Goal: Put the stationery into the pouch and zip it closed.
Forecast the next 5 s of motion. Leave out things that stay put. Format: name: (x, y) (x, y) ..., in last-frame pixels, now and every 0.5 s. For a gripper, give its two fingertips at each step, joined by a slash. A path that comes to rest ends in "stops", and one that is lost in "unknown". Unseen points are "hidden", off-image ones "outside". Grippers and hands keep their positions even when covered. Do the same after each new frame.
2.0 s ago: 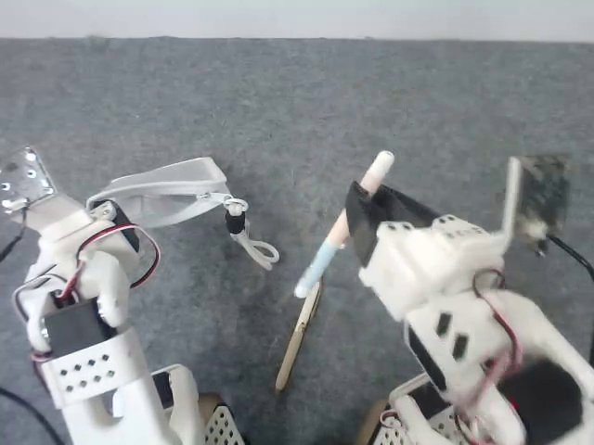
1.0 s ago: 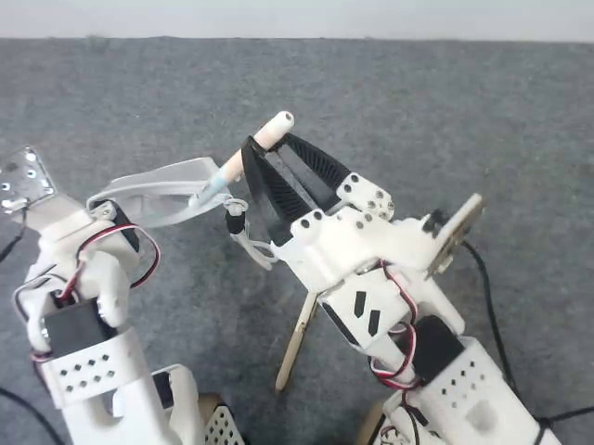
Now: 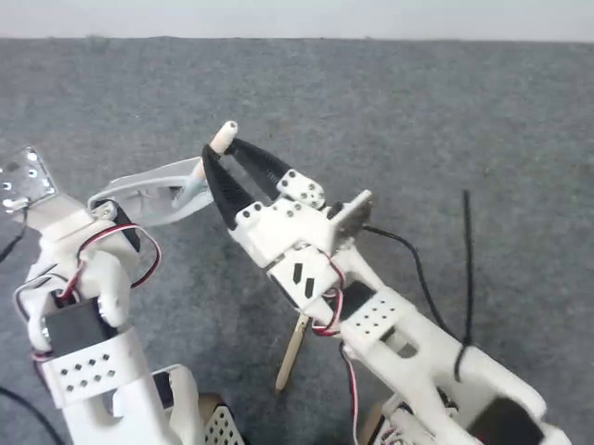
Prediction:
pink and blue pen: (204, 167) (178, 190) (166, 197) (162, 197) (140, 201) (147, 197) stops
right gripper: (207, 146)/(228, 140) (181, 186)/(196, 176) (171, 208)/(191, 182) (187, 203)/(201, 187) (169, 197)/(175, 194) (201, 200)/(208, 195) (232, 215)/(242, 210) (260, 238)/(278, 234) (289, 261)/(314, 258) (295, 279)/(321, 277) (301, 288)/(323, 286)

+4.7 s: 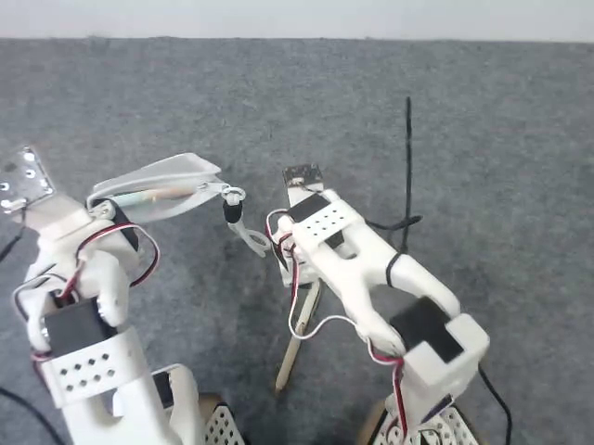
pink and blue pen: (149, 196) (149, 196) (149, 196) (149, 196) (149, 196) (180, 190) (188, 190) stops
beige pen: (300, 333) (300, 332) (299, 323) (299, 313) (301, 310) (304, 301) (279, 253) (269, 198) (267, 173) (270, 167) (265, 166)
white mesh zipper pouch: (160, 188) (160, 188) (160, 188) (160, 188) (160, 188) (185, 184) (192, 184) stops
left gripper: (95, 208)/(106, 200) (95, 208)/(106, 200) (95, 208)/(106, 200) (95, 208)/(106, 200) (95, 208)/(106, 200) (121, 195)/(133, 191) (128, 194)/(140, 190) stops
right gripper: (297, 286)/(324, 285) (304, 289)/(322, 286) (301, 278)/(317, 274) (295, 262)/(312, 258) (297, 254)/(315, 250) (303, 245)/(320, 242) (293, 196)/(313, 193) (302, 153)/(321, 152) (309, 134)/(327, 134) (314, 130)/(332, 130) (308, 129)/(324, 129)

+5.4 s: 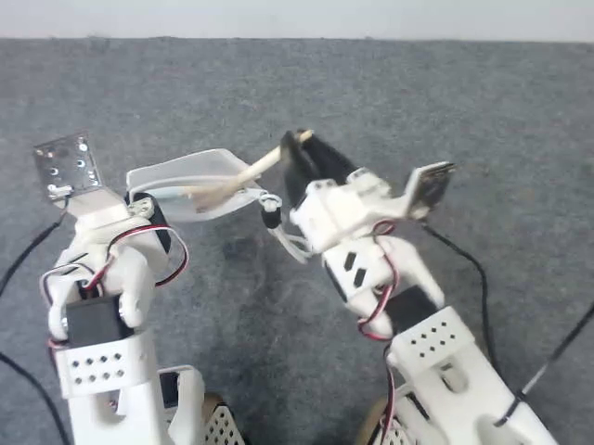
beige pen: (252, 172) (223, 192) (198, 203) (196, 199) (195, 195) stops
right gripper: (288, 133)/(303, 132) (247, 173)/(259, 168) (218, 199)/(229, 192) (224, 206)/(233, 199) (229, 213)/(236, 206) (230, 210)/(236, 203) (229, 206)/(235, 197) (261, 230)/(271, 215) (263, 225)/(281, 204) (261, 221)/(278, 202) (255, 213)/(269, 201)

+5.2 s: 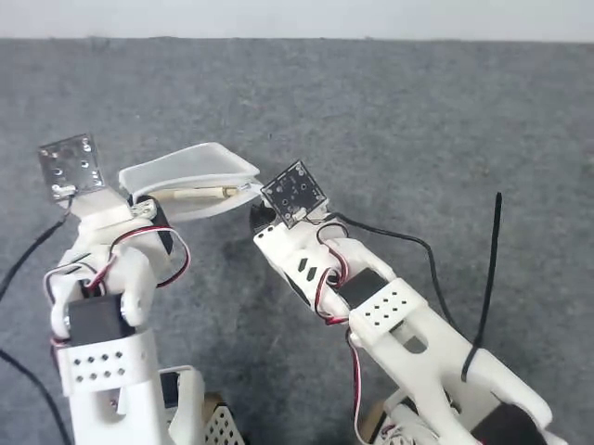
beige pen: (192, 194) (193, 197) (211, 208) (219, 213) hidden hidden hidden hidden hidden hidden hidden
white mesh zipper pouch: (189, 182) (190, 183) (199, 186) (230, 188) (270, 196) (289, 203) (310, 196) (325, 185) (325, 185) (327, 184) (323, 176)
left gripper: (131, 197)/(143, 196) (131, 197)/(145, 196) (143, 193)/(178, 190) (191, 196)/(232, 201) (235, 205)/(278, 220) (229, 206)/(275, 223) (220, 207)/(268, 225) (224, 210)/(271, 232) (243, 206)/(286, 233) (254, 201)/(299, 234) (251, 202)/(298, 236)
right gripper: (252, 210)/(265, 200) (258, 225)/(271, 215) (252, 277)/(263, 266) (240, 303)/(255, 286) (240, 308)/(260, 284) (252, 285)/(271, 263) (277, 241)/(296, 226) (298, 217)/(318, 205) (298, 217)/(319, 205) (300, 217)/(320, 204) (310, 209)/(331, 197)

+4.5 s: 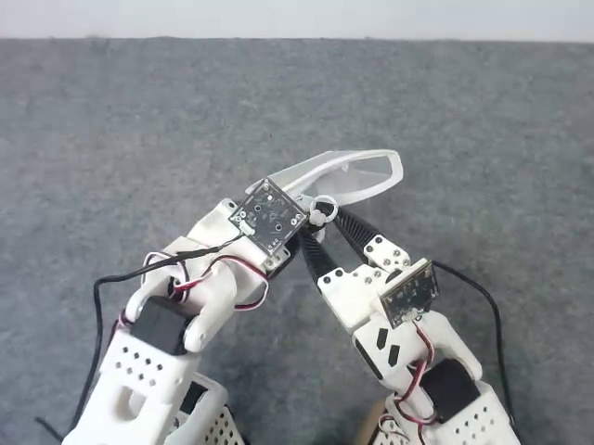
white mesh zipper pouch: (327, 184) (323, 176) (316, 183) (315, 189) (316, 191) (317, 186) (308, 175) (305, 172) stops
left gripper: (254, 201)/(299, 234) (251, 202)/(298, 236) (253, 211)/(297, 237) (255, 206)/(299, 235) (265, 204)/(301, 228) (277, 206)/(300, 222) (279, 206)/(294, 219) (279, 205)/(291, 218) stops
right gripper: (300, 217)/(320, 204) (310, 209)/(331, 197) (311, 208)/(333, 196) (307, 226)/(329, 213) (302, 235)/(324, 222) (300, 240)/(322, 225) (308, 225)/(330, 211) (319, 199)/(337, 188) (330, 172)/(343, 165) (354, 146)/(363, 145) (325, 203)/(355, 189)

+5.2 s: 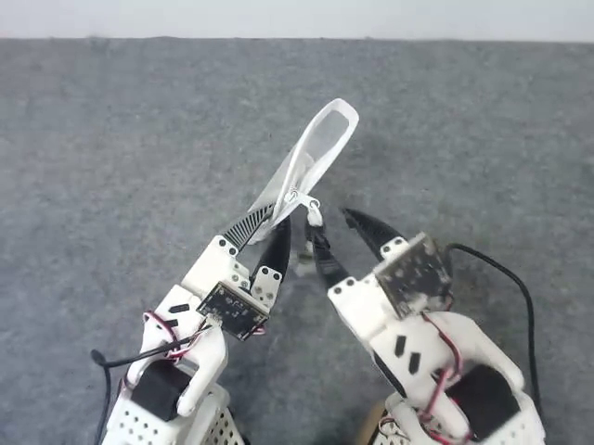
white mesh zipper pouch: (303, 170) (303, 170) (304, 170) (303, 168) (307, 169) (307, 168) (310, 172) (312, 172) (310, 172) (285, 156) (231, 148)
left gripper: (276, 204)/(288, 216) (276, 204)/(288, 216) (277, 205)/(289, 217) (276, 203)/(288, 215) (278, 203)/(289, 215) (279, 204)/(290, 216) (280, 205)/(292, 217) (282, 206)/(293, 218) (279, 205)/(290, 217) (241, 197)/(256, 203) (192, 184)/(209, 185)
right gripper: (309, 221)/(342, 209) (299, 208)/(326, 193) (317, 188)/(330, 181) (323, 171)/(337, 163) (335, 160)/(349, 152) (352, 141)/(366, 132) (378, 131)/(393, 124) (386, 121)/(403, 114) (378, 134)/(397, 127) (353, 161)/(379, 154) (345, 167)/(373, 159)

